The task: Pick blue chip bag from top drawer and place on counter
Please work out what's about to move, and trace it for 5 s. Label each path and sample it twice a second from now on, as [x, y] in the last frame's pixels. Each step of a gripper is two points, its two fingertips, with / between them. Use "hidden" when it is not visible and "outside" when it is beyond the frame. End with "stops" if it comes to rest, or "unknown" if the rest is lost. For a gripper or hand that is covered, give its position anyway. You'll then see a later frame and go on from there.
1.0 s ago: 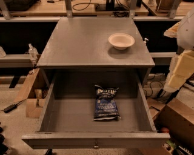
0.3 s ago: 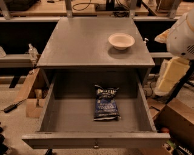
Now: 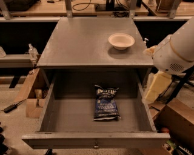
robot gripper: [143, 52]/[145, 102] [132, 68]/[131, 113] [125, 78]/[121, 120] [119, 78]/[114, 119] [113, 79]/[108, 118] [106, 80]/[103, 116] [102, 82]/[103, 117] [101, 89]/[102, 117] [99, 94]/[101, 115] [98, 96]/[99, 114] [99, 97]/[101, 110]

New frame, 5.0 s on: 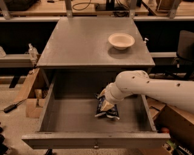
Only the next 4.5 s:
blue chip bag: [107, 103] [108, 88] [107, 68] [102, 48] [87, 33] [76, 39] [66, 45] stops
robot gripper: [99, 97]/[101, 110] [101, 83]/[102, 89] [101, 61]/[102, 66] [95, 41]/[96, 46] [82, 24]/[83, 29] [71, 19]/[72, 23] [59, 13]/[61, 17] [58, 15]/[61, 20] [63, 17]/[67, 28] [67, 19]/[71, 35]

